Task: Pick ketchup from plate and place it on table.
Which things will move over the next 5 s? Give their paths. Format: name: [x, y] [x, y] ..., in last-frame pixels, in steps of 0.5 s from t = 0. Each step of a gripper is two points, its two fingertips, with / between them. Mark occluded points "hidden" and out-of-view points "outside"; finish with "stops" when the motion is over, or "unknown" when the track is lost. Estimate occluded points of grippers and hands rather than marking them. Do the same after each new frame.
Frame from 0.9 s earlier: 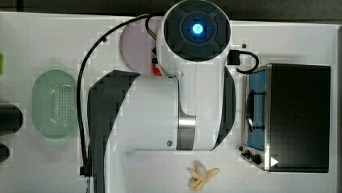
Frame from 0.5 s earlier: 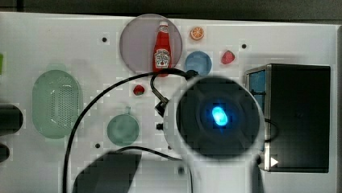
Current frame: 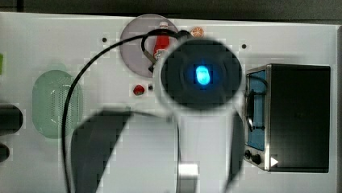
gripper: [192, 103]/[164, 77] [179, 87]/[156, 73] [180, 74]/[156, 67] [177, 63]/[154, 59] [177, 59]/[156, 57] [174, 56]/[154, 54] [172, 53]/[157, 52] [170, 53]/[155, 52] [171, 44]/[152, 42] [192, 59]/[168, 54] [203, 100]/[184, 94]

